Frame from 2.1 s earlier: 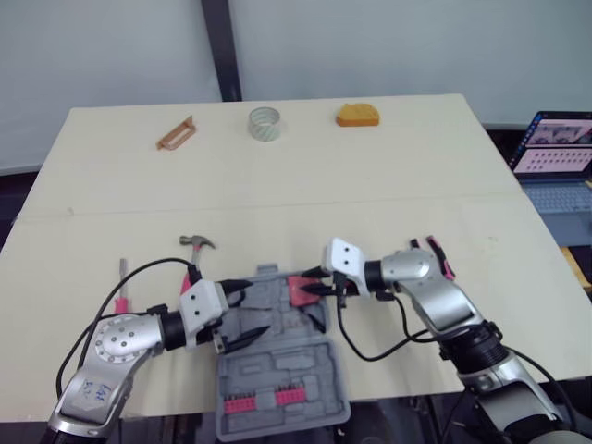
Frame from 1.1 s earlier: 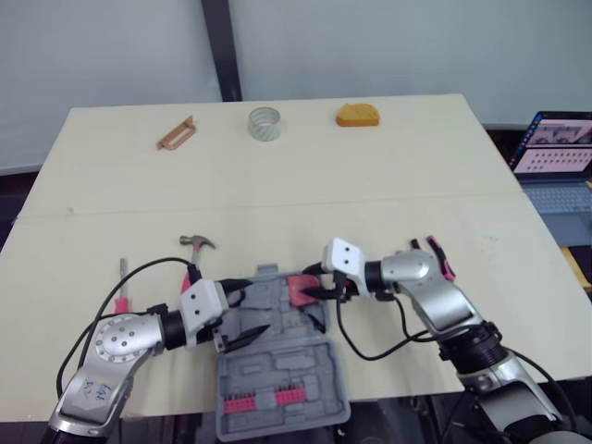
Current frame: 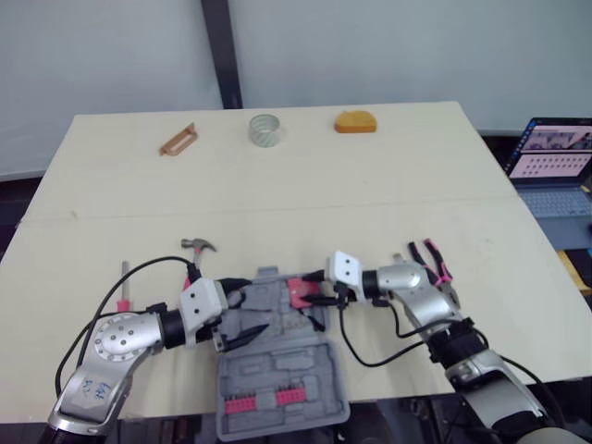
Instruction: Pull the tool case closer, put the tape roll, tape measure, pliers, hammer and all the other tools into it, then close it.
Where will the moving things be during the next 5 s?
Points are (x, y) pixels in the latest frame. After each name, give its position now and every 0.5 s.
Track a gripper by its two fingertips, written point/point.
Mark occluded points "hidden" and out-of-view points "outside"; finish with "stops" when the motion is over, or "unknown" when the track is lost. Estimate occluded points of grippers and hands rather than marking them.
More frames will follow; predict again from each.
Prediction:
pink and black pliers: (438, 273) (438, 273) (444, 276) (444, 276) (444, 276) (444, 276) (446, 276) (448, 276) (447, 276) (421, 268) (355, 271)
left gripper: (253, 282)/(270, 324) (216, 274)/(238, 311) (49, 308)/(94, 315) (18, 320)/(67, 317) (35, 317)/(83, 313) (203, 273)/(227, 304) (265, 263)/(280, 308) (291, 265)/(302, 315) (295, 262)/(305, 313) (272, 271)/(284, 319) (225, 296)/(243, 339)
right gripper: (300, 298)/(302, 278) (339, 270)/(343, 253) (470, 288)/(497, 272) (492, 277)/(528, 270) (486, 273)/(521, 267) (449, 289)/(481, 279) (438, 296)/(470, 287) (435, 299)/(468, 293) (441, 297)/(462, 293) (429, 288)/(438, 281) (374, 286)/(381, 275)

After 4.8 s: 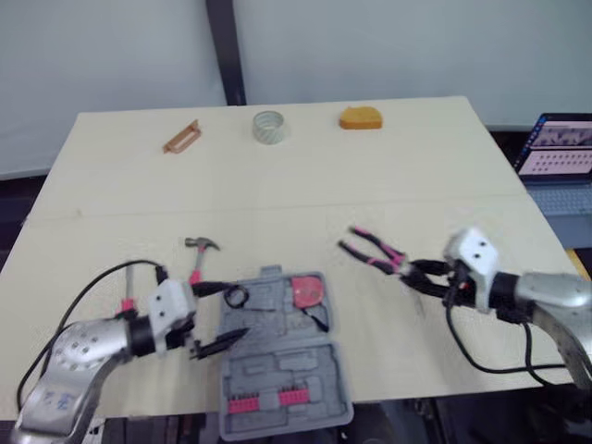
pink and black pliers: (382, 256) (315, 293) (279, 314) (270, 318) (268, 321) (267, 322) (267, 322) stops
left gripper: (237, 286)/(250, 329) (207, 312)/(233, 352) (198, 328)/(230, 367) (200, 331)/(232, 370) (199, 328)/(232, 367) (197, 326)/(231, 363) (198, 324)/(232, 361) (200, 322)/(233, 358) (202, 319)/(235, 355) (202, 316)/(235, 352) (202, 313)/(234, 349)
right gripper: (401, 277)/(409, 264) (335, 299)/(339, 291) (302, 316)/(304, 310) (293, 320)/(295, 314) (290, 323)/(292, 317) (289, 325)/(291, 318) (287, 329)/(289, 310) (273, 321)/(275, 290) (242, 312)/(246, 304) (243, 313)/(247, 306) (245, 315)/(248, 309)

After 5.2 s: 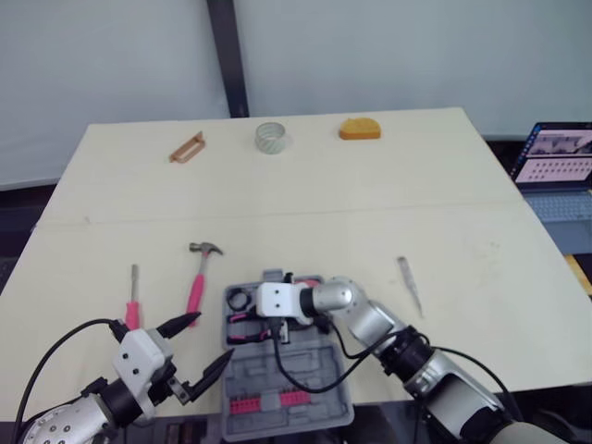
grey tool case: (283, 354) (283, 354) (283, 354) (283, 354) (283, 354) (283, 354) (283, 354) (285, 355) (290, 352) (293, 330) (293, 320)
pink tape measure: (309, 292) (309, 292) (309, 292) (309, 292) (309, 292) (309, 292) (309, 292) (309, 292) (316, 291) (324, 277) (323, 269)
pink and black pliers: (268, 327) (271, 327) (269, 327) (266, 326) (266, 326) (266, 326) (267, 325) (268, 325) (275, 322) (282, 302) (282, 293)
black tape roll: (238, 295) (238, 295) (238, 295) (238, 295) (238, 295) (238, 295) (238, 295) (238, 295) (245, 293) (256, 273) (256, 266)
left gripper: (202, 313)/(234, 349) (204, 311)/(236, 346) (117, 310)/(157, 328) (31, 310)/(79, 310) (18, 320)/(68, 318) (133, 306)/(157, 323) (208, 343)/(210, 347) (224, 352)/(227, 354) (236, 344)/(239, 347) (244, 318)/(247, 321) (245, 310)/(248, 313)
right gripper: (246, 315)/(249, 310) (253, 314)/(255, 308) (359, 302)/(375, 291) (466, 289)/(495, 275) (468, 288)/(499, 275) (410, 301)/(423, 280) (356, 332)/(358, 329) (339, 341)/(340, 339) (334, 339)/(336, 336) (338, 322)/(339, 319) (336, 313)/(338, 310)

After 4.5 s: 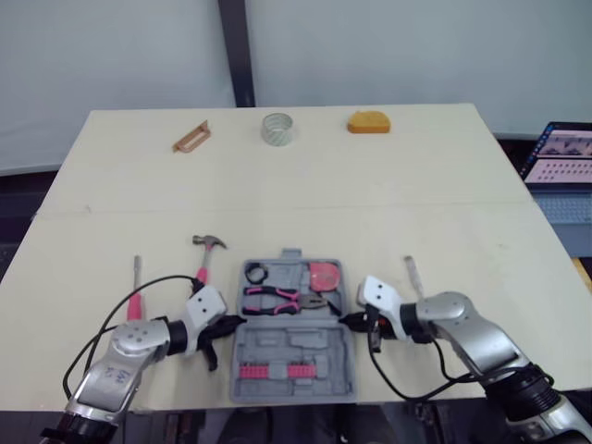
grey tool case: (293, 330) (293, 320) (293, 313) stops
pink tape measure: (324, 277) (323, 269) (322, 263) stops
pink and black pliers: (282, 302) (282, 293) (282, 287) stops
black tape roll: (256, 273) (256, 266) (256, 261) stops
left gripper: (244, 318)/(247, 321) (245, 310)/(248, 313) (245, 304)/(248, 307) (245, 302)/(248, 305) (245, 302)/(248, 305) (237, 304)/(240, 307) (197, 277)/(208, 286) (39, 290)/(86, 287) (30, 289)/(74, 287) (124, 271)/(162, 287) (250, 271)/(266, 312)
right gripper: (338, 322)/(339, 319) (336, 313)/(338, 310) (335, 306)/(337, 303) (335, 304)/(337, 302) (335, 304)/(337, 302) (336, 304)/(338, 302) (369, 288)/(375, 276) (448, 270)/(478, 261) (467, 259)/(505, 254) (447, 264)/(483, 257) (410, 281)/(442, 276)

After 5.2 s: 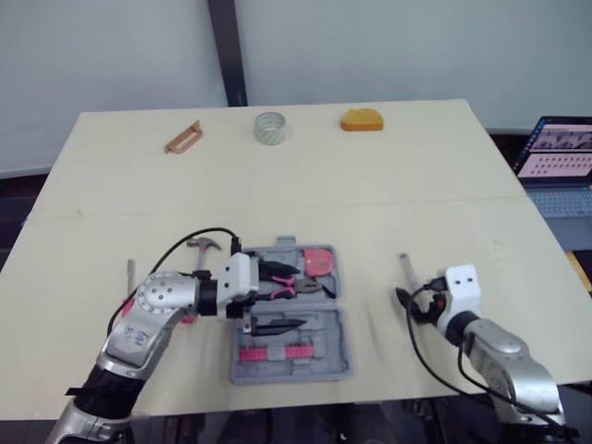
clear tester screwdriver: (413, 285) (413, 284) (384, 273) (302, 283) (287, 294) (282, 302) (277, 311) (273, 317) stops
left gripper: (301, 271)/(307, 322) (302, 265)/(310, 315) (269, 274)/(283, 319) (218, 297)/(246, 333) (203, 316)/(239, 346) (204, 316)/(240, 346) (205, 316)/(241, 346) (206, 316)/(243, 346) stops
right gripper: (396, 288)/(426, 284) (409, 283)/(415, 281) (383, 277)/(389, 270) (305, 288)/(308, 278) (292, 298)/(294, 290) (287, 306)/(288, 299) (281, 314)/(282, 307) (276, 321)/(277, 314) stops

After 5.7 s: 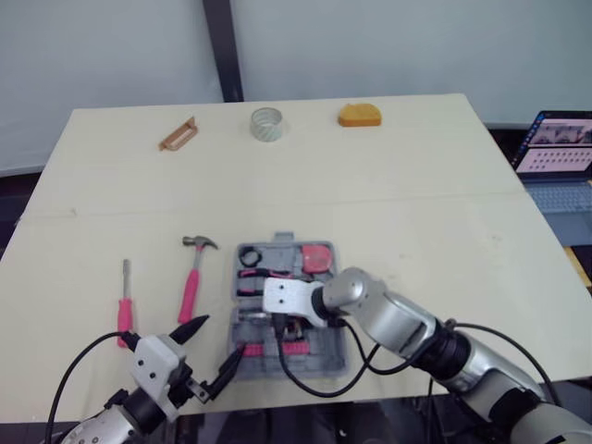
left gripper: (209, 315)/(246, 345) (211, 314)/(247, 344) (213, 313)/(249, 342) (215, 311)/(250, 341) (216, 311)/(251, 340) (217, 310)/(252, 340) (218, 310)/(253, 339) (218, 309)/(254, 338) stops
right gripper: (271, 320)/(272, 313) (272, 317)/(274, 310) (274, 314)/(276, 307) (276, 311)/(277, 305) (278, 311)/(279, 304) (276, 308)/(278, 303) (274, 305)/(276, 301) (272, 300)/(274, 296) (271, 300)/(273, 296) (272, 304)/(274, 300) (273, 308)/(274, 304)

